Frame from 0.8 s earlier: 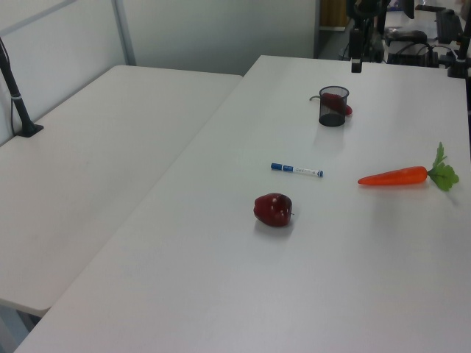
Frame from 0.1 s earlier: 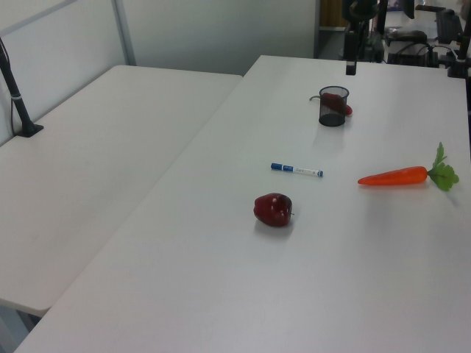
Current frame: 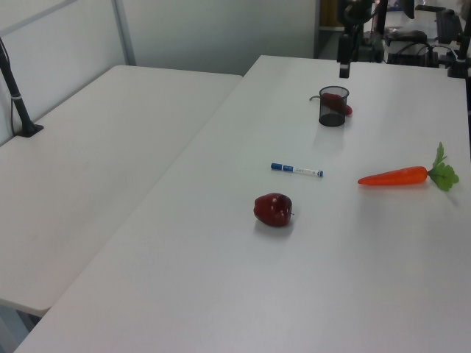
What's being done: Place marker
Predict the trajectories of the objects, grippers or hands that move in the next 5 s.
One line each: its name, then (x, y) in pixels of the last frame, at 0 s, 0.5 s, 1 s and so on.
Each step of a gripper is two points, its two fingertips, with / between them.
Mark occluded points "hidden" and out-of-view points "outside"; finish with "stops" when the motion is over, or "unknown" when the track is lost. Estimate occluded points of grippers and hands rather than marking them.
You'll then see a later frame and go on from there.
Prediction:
blue and white marker: (297, 170) (297, 170) (297, 170) (297, 170) (297, 170) (297, 170) (297, 170) (295, 158) (299, 130) (312, 97) (319, 72)
gripper: (352, 62)/(344, 77) (325, 88)/(316, 103) (306, 122)/(297, 138) (295, 145)/(284, 161) (291, 157)/(282, 171) (285, 165)/(281, 171) (284, 167)/(282, 170) (281, 160)/(279, 163) (286, 127)/(284, 129) (301, 90)/(298, 92) (309, 60)/(306, 63)

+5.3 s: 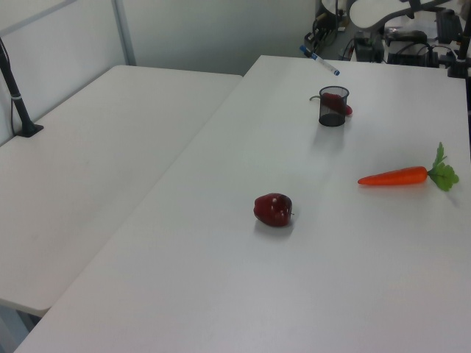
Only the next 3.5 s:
blue and white marker: (319, 60) (319, 77) (320, 86) (330, 98) stops
gripper: (311, 53)/(308, 55) (310, 69)/(307, 71) (313, 78)/(309, 80) (317, 74)/(306, 82) (310, 71)/(293, 82) (291, 80)/(275, 94) (309, 71)/(294, 86) (350, 52)/(340, 68)

